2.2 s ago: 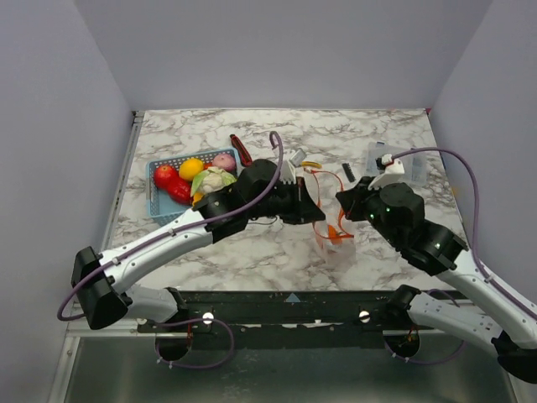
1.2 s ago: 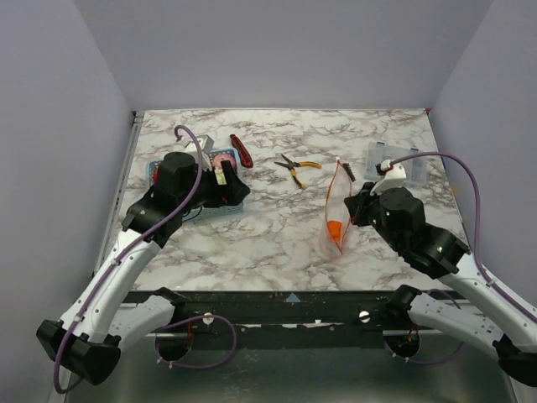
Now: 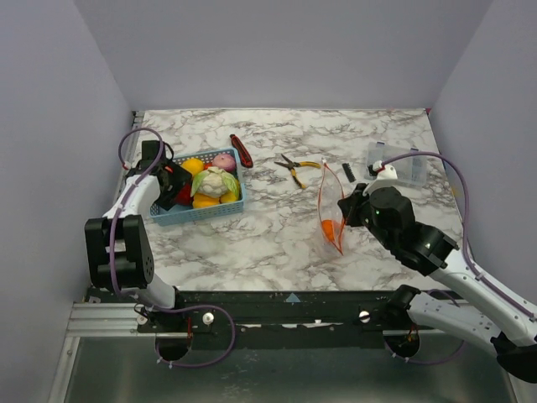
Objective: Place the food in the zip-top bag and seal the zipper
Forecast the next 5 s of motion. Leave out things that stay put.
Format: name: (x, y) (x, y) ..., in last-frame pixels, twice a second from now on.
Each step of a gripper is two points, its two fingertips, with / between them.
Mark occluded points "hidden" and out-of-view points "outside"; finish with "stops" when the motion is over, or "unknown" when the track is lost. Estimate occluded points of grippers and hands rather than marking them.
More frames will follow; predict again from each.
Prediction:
clear zip-top bag with orange zipper: (331, 212) (331, 212) (331, 212) (329, 212) (328, 212) (328, 213) (325, 214) (318, 213) (317, 211) (321, 207) (326, 217)
small orange fruit: (330, 229) (331, 229) (331, 229) (330, 230) (330, 231) (331, 231) (324, 230) (316, 230) (321, 233) (323, 228) (340, 230)
red bell pepper: (182, 192) (182, 193) (173, 184) (203, 168) (267, 179) (312, 195) (318, 190) (313, 186) (309, 193) (318, 199) (310, 208)
robot's left gripper: (174, 201)/(188, 181) (176, 203)/(188, 186) (166, 192)/(176, 178) (183, 170)/(197, 160) (280, 189)/(288, 194) (308, 198)/(315, 201) (315, 189)/(320, 187) (303, 196)/(313, 191) (299, 199)/(313, 197) (315, 204)/(325, 201) (301, 214)/(314, 211)
robot's right gripper: (340, 201)/(340, 201) (341, 201)/(341, 201) (341, 200)/(341, 200) (340, 201)/(340, 201) (333, 201)/(333, 201) (330, 199)/(330, 199) (329, 197)/(329, 197) (328, 195)/(328, 195) stops

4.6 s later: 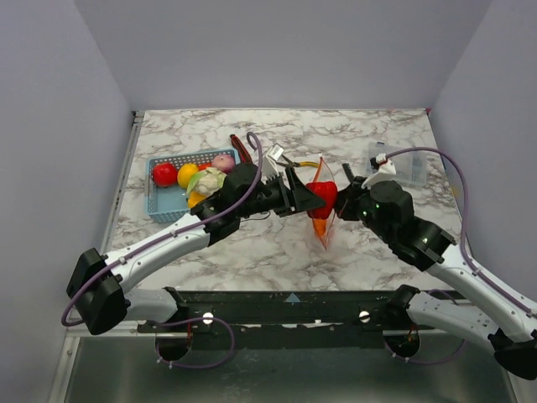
clear zip-top bag with orange zipper: (322, 207) (327, 220) (312, 215) (312, 213) (313, 213) (314, 213) (320, 214) (327, 215) stops
small orange fruit: (323, 226) (345, 231) (324, 230) (320, 229) (314, 234) (307, 239) (314, 240) (324, 239) stops
red bell pepper: (321, 200) (307, 210) (305, 213) (308, 224) (307, 223) (305, 219) (315, 219) (327, 220) stops
robot's left gripper: (315, 205)/(325, 202) (300, 215)/(314, 212) (294, 210)/(319, 206) (279, 208)/(306, 208) (282, 218)/(296, 218) (305, 219)/(305, 219) (304, 221)/(305, 221) (269, 193)/(284, 190) (181, 170)/(197, 156) (166, 185)/(173, 159) (162, 191)/(163, 165)
robot's right gripper: (329, 196)/(329, 196) (322, 194)/(322, 194) (317, 195)/(317, 195) (319, 198)/(319, 198) (320, 199)/(320, 199) (333, 192)/(333, 192) (338, 202)/(338, 202) (341, 201)/(342, 201) stops

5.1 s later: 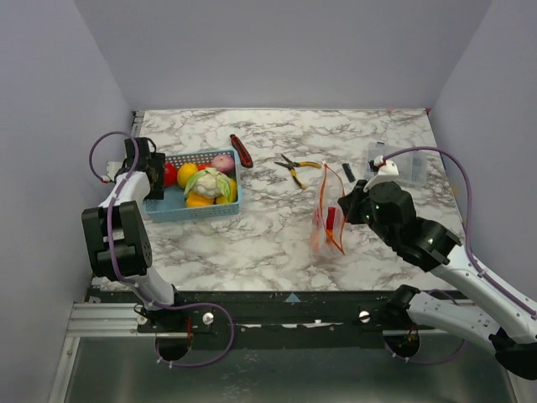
yellow lemon: (188, 175) (188, 174) (187, 174) (186, 174) (186, 174) (185, 171) (185, 170) (191, 183) (194, 195) stops
round red apple: (165, 174) (166, 173) (165, 172) (165, 172) (165, 171) (165, 166) (165, 164) (169, 184) hidden (171, 202) (171, 203)
blue plastic basket: (193, 186) (192, 185) (191, 184) (191, 184) (191, 184) (190, 182) (190, 181) (201, 193) (205, 198) stops
white cauliflower with green leaves: (208, 185) (207, 184) (206, 184) (205, 184) (204, 184) (201, 183) (200, 182) (223, 185) (230, 186) stops
orange carrot: (197, 169) (196, 168) (196, 168) (196, 168) (195, 168) (194, 166) (194, 165) (197, 177) (196, 183) stops
yellow bell pepper: (199, 199) (197, 198) (196, 197) (196, 197) (194, 197) (191, 196) (190, 196) (215, 204) (222, 207) stops
robot's left gripper: (161, 189)/(162, 162) (165, 184)/(165, 161) (166, 176)/(166, 170) (165, 188)/(166, 163) (165, 183)/(163, 157) (163, 177)/(162, 166) (166, 180)/(166, 173) (198, 200)/(199, 190) (193, 204)/(204, 185) (169, 193)/(191, 178) (185, 181)/(202, 175)

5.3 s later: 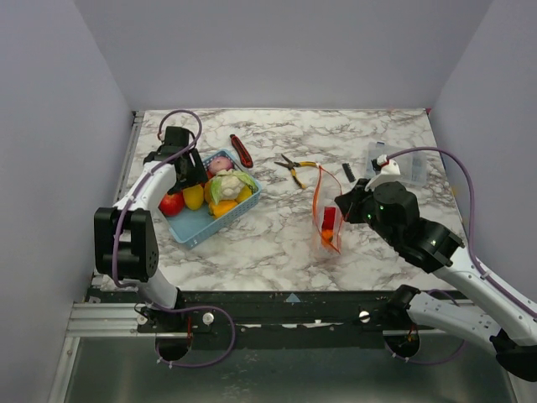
clear zip-top bag with orange zipper: (327, 213) (328, 213) (328, 212) (326, 212) (325, 212) (323, 209) (323, 207) (324, 208) (323, 210) (316, 212) (318, 212)
yellow lemon: (193, 196) (196, 197) (199, 186) (238, 182) (301, 197) (317, 203) (321, 207) (321, 221) (317, 232) stops
robot's left gripper: (181, 190)/(202, 182) (186, 195)/(200, 189) (183, 184)/(197, 179) (217, 172)/(231, 169) (298, 193)/(309, 196) (311, 198)/(322, 198) (310, 201)/(321, 201) (308, 213)/(323, 214) (299, 215)/(320, 217) (252, 191)/(275, 192) (179, 201)/(210, 192)

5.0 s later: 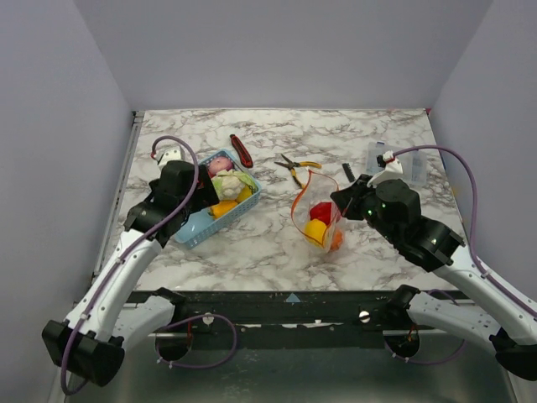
round red apple: hidden (171, 203) (171, 203) (171, 204) (174, 203) (191, 194) (230, 193) (290, 201) (315, 201) (315, 208) (312, 232)
robot's left gripper: (182, 201)/(212, 192) (164, 196)/(194, 192) (157, 196)/(186, 192) (159, 202)/(186, 198) (163, 203)/(183, 200) (167, 195)/(188, 191) (216, 183)/(236, 184) (284, 200)/(294, 211) (303, 195)/(317, 204) (300, 190)/(323, 198) (290, 185)/(314, 193)

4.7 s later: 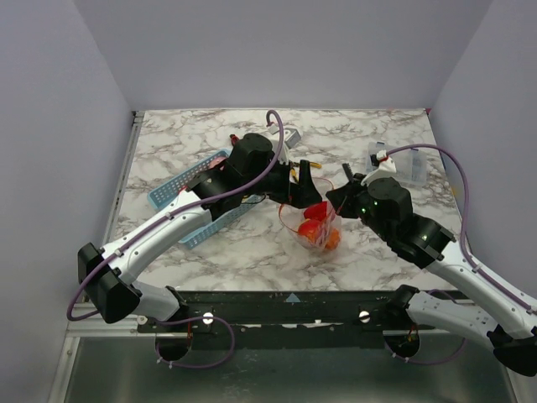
clear zip-top bag with orange zipper: (311, 215) (313, 214) (317, 212) (315, 216) (314, 220) (311, 224) (311, 217) (324, 206) (321, 215) (328, 217) (327, 219)
small orange fruit: (329, 238) (330, 237) (333, 230) (326, 238) (320, 246) (321, 247) (312, 244) (337, 228) (330, 238) (334, 242) (334, 243)
red bell pepper: (317, 213) (317, 212) (319, 207) hidden hidden (302, 225) (294, 212) (314, 201) (317, 217) (323, 215) (324, 216)
yellow lemon: (309, 232) (310, 231) (315, 228) (307, 236) (300, 244) (297, 244) (292, 236) (316, 223) (309, 234) (316, 233) (318, 232)
round red apple: (311, 232) (312, 233) (318, 233) (318, 236) (318, 240) (317, 243) (316, 232) (334, 226) (329, 238) (332, 240) (331, 242)
robot's left gripper: (297, 190)/(321, 199) (278, 189)/(301, 197) (295, 224)/(298, 225) (309, 226)/(309, 226) (308, 227)/(308, 227) (303, 232)/(303, 232) (304, 221)/(305, 221) (314, 211)/(314, 211) (305, 222)/(315, 222) (238, 189)/(259, 194) (190, 204)/(206, 191)
robot's right gripper: (329, 192)/(329, 192) (329, 191)/(329, 191) (331, 189)/(332, 189) (337, 186)/(338, 186) (338, 185)/(339, 185) (333, 200)/(333, 200) (339, 193)/(339, 193) (329, 186)/(329, 186) (337, 208)/(337, 208) (341, 199)/(342, 199) (343, 199)/(343, 199)

